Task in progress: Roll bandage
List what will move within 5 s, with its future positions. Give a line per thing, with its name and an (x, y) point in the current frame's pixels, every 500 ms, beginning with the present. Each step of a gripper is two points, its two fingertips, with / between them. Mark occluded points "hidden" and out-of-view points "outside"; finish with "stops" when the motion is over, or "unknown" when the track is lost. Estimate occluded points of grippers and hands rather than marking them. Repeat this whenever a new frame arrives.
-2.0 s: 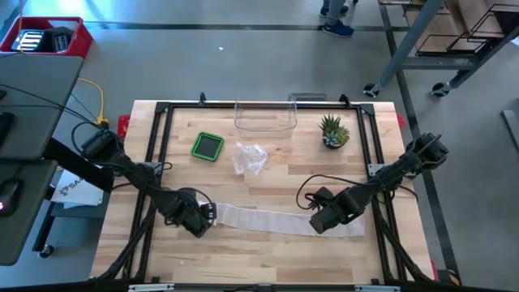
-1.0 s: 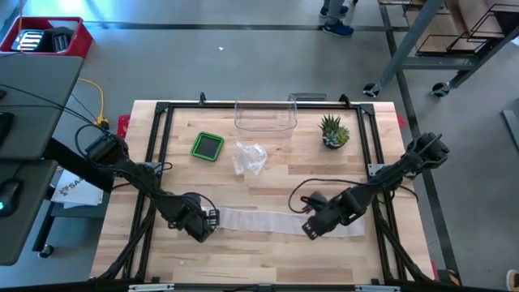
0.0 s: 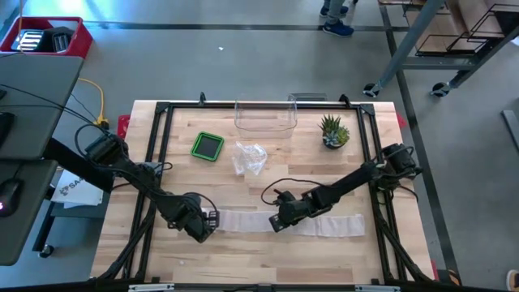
white bandage strip: (281, 222) (278, 221) (278, 221) (275, 225) (274, 229) (274, 231) stops
robot's left gripper: (200, 224)/(202, 223) (193, 217)/(195, 217) (199, 216)/(201, 216) (187, 209)/(189, 209) (196, 213)/(197, 213) (183, 220)/(185, 220) (185, 228)/(187, 228) (186, 227)/(188, 227) (177, 221)/(179, 221) (181, 214)/(183, 214) (183, 209)/(184, 209)
robot's right gripper: (277, 223)/(277, 223) (278, 222)/(278, 222) (278, 222)/(278, 222) (283, 231)/(283, 231) (286, 238)/(286, 238) (283, 238)/(283, 238) (274, 240)/(274, 240) (256, 231)/(256, 231) (266, 239)/(266, 239) (266, 240)/(266, 240) (266, 243)/(266, 243)

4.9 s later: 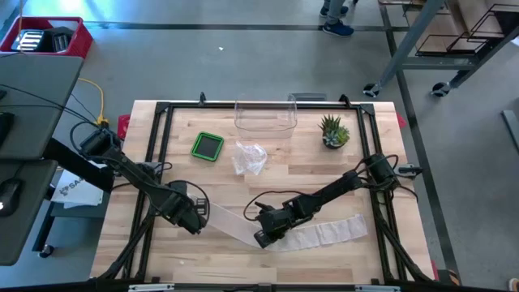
white bandage strip: (275, 234) (276, 236) (279, 237) (282, 237) (282, 238) (286, 237) stops
robot's left gripper: (181, 208)/(183, 208) (183, 230)/(185, 230) (189, 234)/(191, 234) (195, 225)/(197, 225) (197, 232)/(200, 232) (209, 224)/(213, 225) (221, 221)/(224, 222) (223, 220)/(230, 224) (213, 215)/(222, 221) (211, 213)/(218, 217) (216, 213)/(222, 217)

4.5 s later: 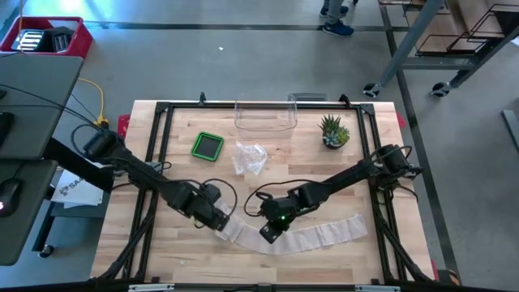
white bandage strip: (288, 237) (288, 237) (288, 237) (284, 234) (277, 230) (275, 231) (279, 231) (284, 231) stops
robot's left gripper: (211, 213)/(218, 217) (216, 213)/(222, 217) (214, 212)/(219, 215) (204, 216)/(204, 216) (192, 225)/(192, 225) (193, 230)/(193, 230) (202, 230)/(202, 230) (215, 225)/(215, 225) (228, 229)/(229, 230) (234, 234)/(236, 234) (227, 220)/(230, 220)
robot's right gripper: (268, 236)/(268, 236) (268, 238)/(268, 238) (268, 237)/(268, 237) (272, 222)/(272, 222) (282, 226)/(282, 226) (275, 229)/(275, 229) (275, 228)/(275, 228) (274, 226)/(274, 226) stops

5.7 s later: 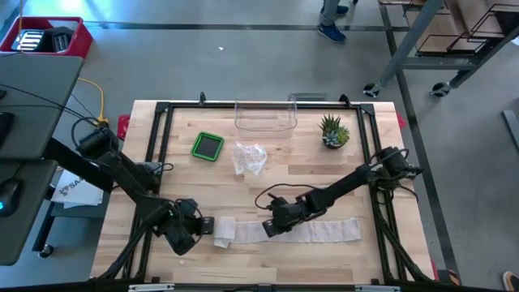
white bandage strip: (286, 231) (288, 231) (289, 231) (290, 231) (290, 231) (291, 231) (292, 232) (294, 232) stops
robot's left gripper: (203, 229)/(207, 229) (204, 228)/(208, 228) (205, 233)/(209, 232) (215, 233)/(215, 233) (219, 233)/(219, 233) (219, 233)/(219, 233) (221, 234)/(221, 234) (223, 235)/(223, 235) (226, 235)/(226, 235) (235, 230)/(235, 230) (227, 229)/(227, 229)
robot's right gripper: (270, 232)/(270, 232) (281, 234)/(281, 234) (280, 234)/(280, 234) (278, 234)/(278, 234) (279, 235)/(279, 235) (273, 232)/(273, 232) (269, 233)/(269, 233) (270, 232)/(270, 232) stops

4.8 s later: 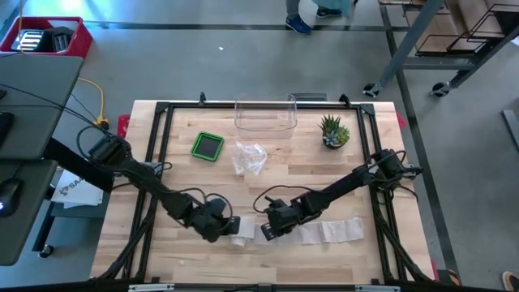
robot's left gripper: (235, 232)/(235, 232) (223, 226)/(223, 226) (221, 235)/(229, 236) (223, 229)/(233, 229) (231, 229)/(239, 227) (228, 230)/(236, 229) (233, 233)/(241, 230) (230, 233)/(239, 230) (232, 229)/(235, 228) (231, 230)/(232, 230) (222, 227)/(223, 227)

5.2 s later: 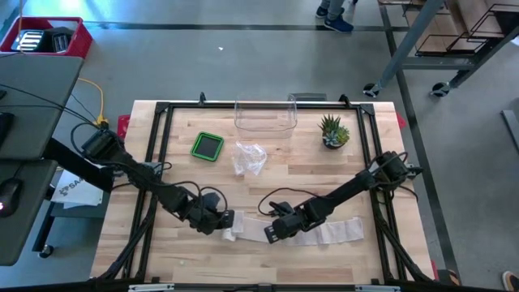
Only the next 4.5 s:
white bandage strip: (294, 230) (296, 231) (294, 231) (280, 231) (273, 232) (278, 232) (277, 234) (275, 237) (270, 235) (268, 234)
robot's left gripper: (226, 226)/(227, 226) (235, 219)/(236, 219) (229, 219)/(230, 219) (207, 233)/(208, 233) (205, 231)/(206, 231) (223, 223)/(224, 223) (209, 217)/(210, 217) (206, 220)/(207, 220) (198, 222)/(199, 222) (195, 223)/(196, 223)
robot's right gripper: (278, 233)/(278, 233) (278, 231)/(278, 231) (277, 230)/(277, 230) (263, 232)/(263, 232) (254, 234)/(254, 234) (253, 233)/(253, 233) (252, 235)/(252, 235) (252, 242)/(252, 242) (255, 238)/(255, 238) (262, 241)/(262, 241)

